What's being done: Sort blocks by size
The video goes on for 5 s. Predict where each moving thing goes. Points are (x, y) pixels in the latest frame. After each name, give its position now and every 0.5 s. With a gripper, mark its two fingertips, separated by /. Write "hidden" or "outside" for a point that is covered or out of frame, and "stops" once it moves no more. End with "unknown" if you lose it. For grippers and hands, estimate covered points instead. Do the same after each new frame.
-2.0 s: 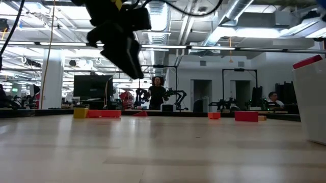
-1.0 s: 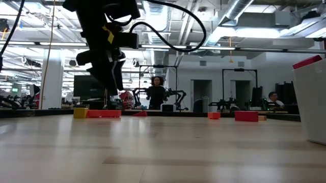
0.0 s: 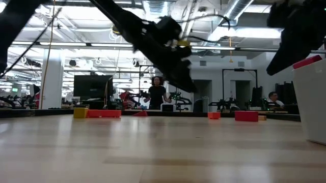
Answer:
robot's left gripper: (190, 91)/(196, 92) (208, 102)/(216, 103) (209, 106)/(220, 106) (210, 109)/(219, 110) (212, 110)/(219, 113) (213, 112)/(216, 113) (212, 114)/(213, 115) (206, 120)/(207, 120) (205, 104)/(205, 104) (196, 67)/(196, 67) (151, 50)/(151, 50)
robot's right gripper: (268, 71)/(268, 74) (281, 49)/(279, 54) (282, 48)/(279, 54) (281, 40)/(277, 48) (282, 36)/(277, 45) (282, 36)/(277, 44) (282, 34)/(277, 43) (289, 11)/(282, 23) (288, 11)/(281, 22) (282, 6)/(277, 17) (249, 69)/(252, 72)

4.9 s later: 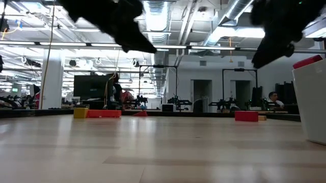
robot's left gripper: (157, 52)/(157, 52) (143, 57)/(143, 53) (141, 61)/(142, 57) (139, 64)/(141, 63) (140, 65)/(141, 64) (137, 68)/(139, 67) (135, 70)/(137, 69) (135, 70)/(136, 68) (132, 73)/(133, 71) stops
robot's right gripper: (252, 61)/(253, 65) (248, 84)/(252, 85) (234, 98)/(242, 98) (240, 106)/(249, 105) (240, 111)/(249, 110) (236, 108)/(243, 110) (230, 102)/(239, 102) (232, 110)/(242, 111) (227, 107)/(236, 108) (233, 111)/(242, 112) (224, 107)/(228, 108)

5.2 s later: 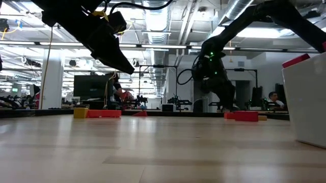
robot's left gripper: (132, 73)/(133, 71) (131, 74)/(132, 73) (131, 74)/(132, 72) (161, 83)/(165, 83) (203, 98)/(209, 100) (222, 100)/(230, 102) (228, 93)/(235, 96) (210, 80)/(214, 80) (184, 61)/(186, 59) (174, 70)/(175, 67) (173, 72)/(174, 68)
robot's right gripper: (228, 106)/(233, 107) (226, 107)/(235, 106) (234, 100)/(241, 99) (219, 71)/(227, 73) (237, 69)/(244, 73) (248, 56)/(254, 62) (256, 51)/(261, 59) (261, 73)/(267, 74) (245, 99)/(255, 98) (243, 115)/(252, 113) (246, 121)/(251, 119)

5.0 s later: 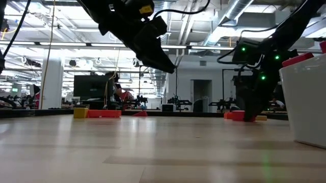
large dark red block: (244, 116) (277, 88) (310, 60) (311, 48) hidden hidden hidden hidden hidden hidden hidden
robot's left gripper: (173, 72)/(174, 68) (168, 76)/(169, 73) (167, 77)/(168, 74) (167, 77)/(168, 74) (167, 78)/(168, 75) (166, 78)/(168, 75) (166, 79)/(167, 76) (170, 74)/(172, 71) (171, 76)/(173, 75) (169, 79)/(170, 80) (166, 82)/(166, 84)
robot's right gripper: (246, 121)/(251, 119) (281, 88)/(277, 93) outside/(325, 84) outside/(321, 76) outside outside outside (260, 80)/(267, 80) (227, 89)/(239, 90) (216, 105)/(229, 104) (219, 109)/(233, 106)

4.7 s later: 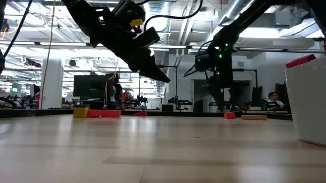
small orange-red block: (230, 116) (230, 116) (230, 116) (230, 116) (229, 116) (227, 116) (225, 115) (238, 97) (277, 63) hidden hidden
robot's left gripper: (168, 81)/(169, 82) (163, 87)/(162, 89) (163, 87)/(162, 89) (163, 87)/(162, 89) (163, 87)/(162, 89) (163, 87)/(162, 89) (163, 87)/(162, 89) (161, 89)/(160, 91) (158, 92)/(157, 94) (157, 93)/(156, 95) (158, 92)/(158, 93)
robot's right gripper: (219, 109)/(232, 107) (221, 115)/(236, 112) (224, 111)/(240, 108) (221, 112)/(237, 111) (219, 113)/(234, 112) (217, 117)/(232, 117) (222, 119)/(229, 118) (226, 103)/(233, 103) (294, 52)/(297, 62) outside outside

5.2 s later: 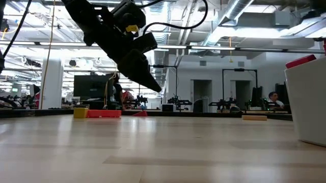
robot's left gripper: (160, 90)/(160, 91) (160, 91)/(159, 91) (161, 89)/(161, 89) (161, 89)/(161, 89) (162, 88)/(161, 88) (162, 88)/(162, 88) (162, 88)/(162, 87) (163, 88)/(162, 87) (159, 91)/(158, 92) (152, 98)/(152, 100) (120, 86)/(120, 90)
robot's right gripper: outside (273, 80)/(282, 78) (246, 89)/(254, 87) (252, 101)/(256, 99) (262, 110)/(263, 108) (259, 106)/(260, 104) (249, 101)/(250, 99) (253, 107)/(253, 106) (247, 105)/(248, 104) (226, 88)/(232, 88) (208, 76)/(212, 81)

